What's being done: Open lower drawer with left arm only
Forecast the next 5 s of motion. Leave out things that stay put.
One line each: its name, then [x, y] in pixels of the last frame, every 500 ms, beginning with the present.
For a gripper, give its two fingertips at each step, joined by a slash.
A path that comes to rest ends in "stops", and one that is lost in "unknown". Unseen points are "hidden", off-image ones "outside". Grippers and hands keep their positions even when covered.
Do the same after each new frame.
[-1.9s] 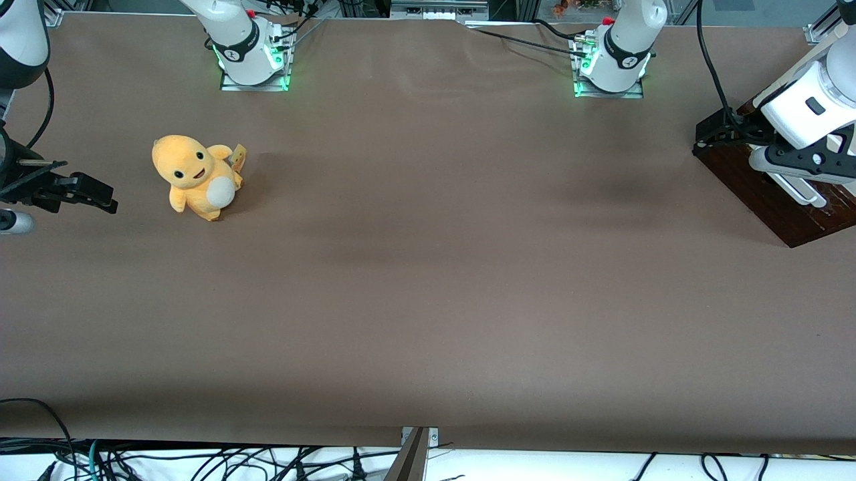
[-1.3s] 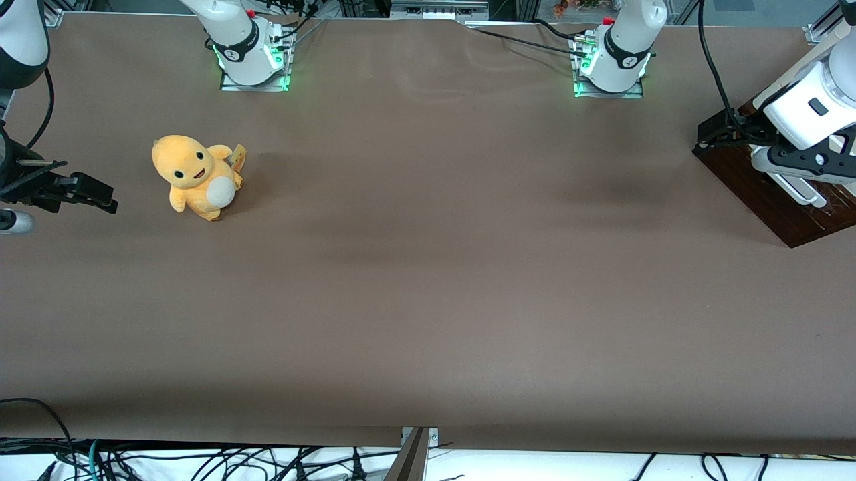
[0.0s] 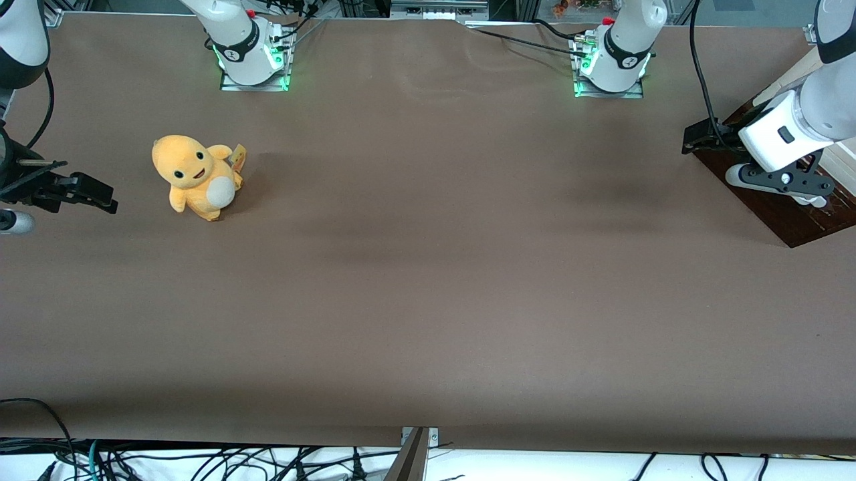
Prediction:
gripper: [685, 149]/[735, 157] [699, 151]/[752, 149] [705, 174]/[757, 157] [693, 177]/[733, 157] [713, 169]/[744, 150] [737, 167]/[766, 149] [761, 170]/[785, 156] [766, 166]/[777, 159] stops

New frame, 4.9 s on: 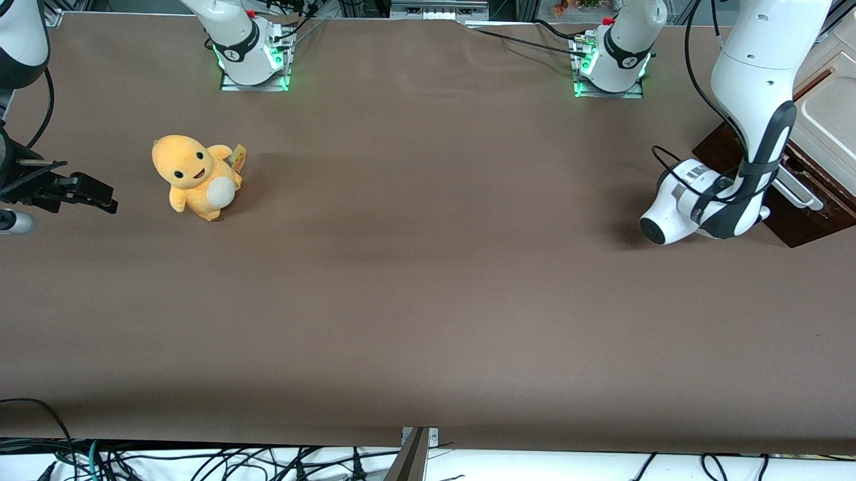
wooden drawer with white handle: [809, 164] [807, 167] [799, 172] [792, 177] [785, 181] [780, 184] stops
gripper: [767, 167]/[773, 163] [765, 169]/[771, 165] [755, 178]/[760, 174] [747, 184]/[752, 181] [741, 187]/[746, 183] [736, 189]/[742, 185] [729, 191]/[742, 183] [717, 198]/[745, 181] [700, 206]/[736, 190] [691, 209]/[742, 197] [676, 204]/[731, 192]

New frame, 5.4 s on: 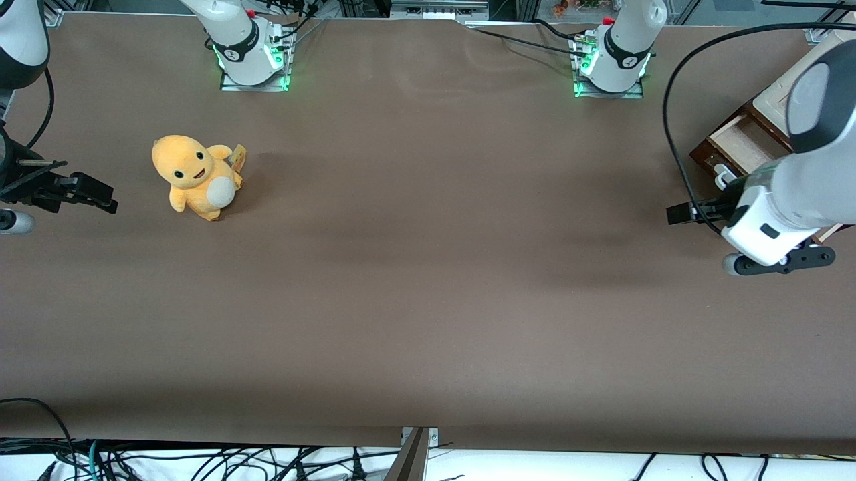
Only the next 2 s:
gripper: [672, 218]/[724, 211] [671, 232]/[721, 235] [674, 197]/[724, 199] [679, 181]/[730, 180] [677, 179]/[728, 178]

